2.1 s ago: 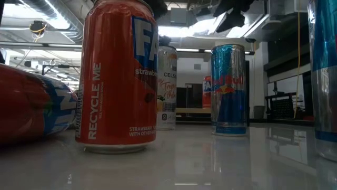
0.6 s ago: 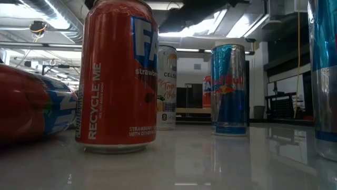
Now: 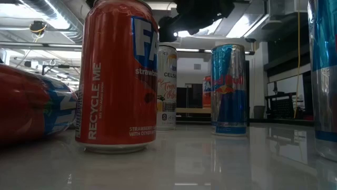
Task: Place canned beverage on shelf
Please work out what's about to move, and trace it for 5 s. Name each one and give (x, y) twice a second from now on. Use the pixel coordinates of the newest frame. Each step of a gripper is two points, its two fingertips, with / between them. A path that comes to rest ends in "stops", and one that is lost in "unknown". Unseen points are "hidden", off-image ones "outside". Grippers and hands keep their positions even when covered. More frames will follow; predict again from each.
white Celsius can: (163, 88) (163, 88) (163, 88) (161, 88) (154, 63) (154, 54) (159, 68) (160, 81) (164, 84) stops
robot's left gripper: (128, 31)/(123, 14) (128, 31)/(123, 14) (128, 31)/(123, 14) (128, 31)/(123, 15) (127, 31)/(126, 20) (122, 21)/(120, 7) stops
robot's right gripper: (170, 29)/(151, 40) (166, 54)/(148, 62) (166, 62)/(148, 68) (161, 62)/(149, 67) (149, 47)/(144, 53) (150, 37)/(149, 43) (158, 51)/(159, 55) (156, 66)/(158, 69) (159, 69)/(161, 72) stops

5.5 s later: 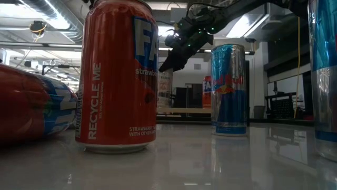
robot's left gripper: (121, 22)/(119, 9) (122, 22)/(119, 8) (122, 22)/(119, 9) (122, 22)/(119, 9) (121, 22)/(119, 9) (122, 22)/(119, 8) (119, 22)/(120, 4) (61, 37)/(66, 15) outside outside outside
robot's right gripper: (160, 70)/(162, 73) (159, 72)/(161, 75) (158, 72)/(160, 75) (158, 72)/(161, 76) (159, 66)/(161, 71) (170, 35)/(171, 43) (192, 19)/(190, 32) (196, 17)/(190, 32) (193, 18)/(188, 33) (204, 28)/(198, 43) (218, 22)/(212, 39)

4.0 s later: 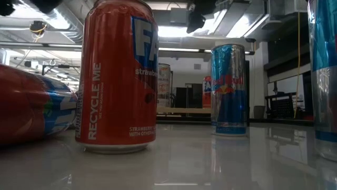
red Fanta can: (29, 105) (29, 105) (29, 105) (29, 105) (29, 105) (32, 105) (35, 105) (36, 105) (32, 105) stops
robot's left gripper: outside outside outside outside outside outside outside outside outside (120, 6)/outside (133, 35)/(131, 29)
robot's right gripper: (193, 18)/(188, 33) (204, 28)/(198, 43) (218, 22)/(212, 39) (224, 22)/(218, 39) (221, 26)/(216, 43) stops

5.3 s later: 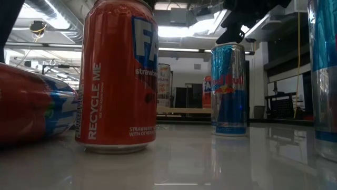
robot's left gripper: (135, 51)/(132, 47) (133, 61)/(130, 58) (132, 62)/(129, 60) (134, 63)/(131, 60) (134, 63)/(131, 60) (134, 70)/(132, 68) (135, 71)/(132, 68) (135, 71)/(132, 68) (135, 71)/(133, 68) (135, 71)/(133, 68) (138, 71)/(136, 68)

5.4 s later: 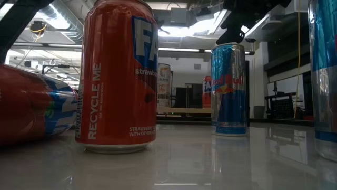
robot's left gripper: (136, 71)/(134, 70) (134, 70)/(131, 69) (133, 55)/(130, 53) (128, 30)/(126, 21) (110, 12)/outside (103, 41)/(101, 29) (109, 55)/(107, 44) (111, 52)/(109, 41) (112, 52)/(110, 40) stops
robot's right gripper: (220, 28)/(216, 44) (220, 28)/(216, 44) (220, 28)/(216, 44) (206, 18)/(203, 33) (183, 39)/(186, 48) (174, 57)/(183, 59) (174, 74)/(185, 74) (169, 83)/(180, 82) (166, 80)/(177, 81) (165, 79)/(177, 80) (168, 82)/(180, 82)

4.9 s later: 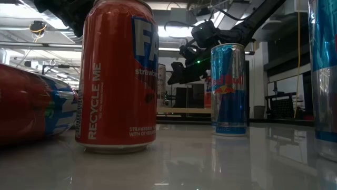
robot's left gripper: (111, 52)/(110, 40) (117, 36)/(118, 17) (94, 15)/outside outside outside outside outside outside outside outside outside
robot's right gripper: (168, 83)/(179, 83) (171, 69)/(181, 71) (167, 60)/(176, 64) stops

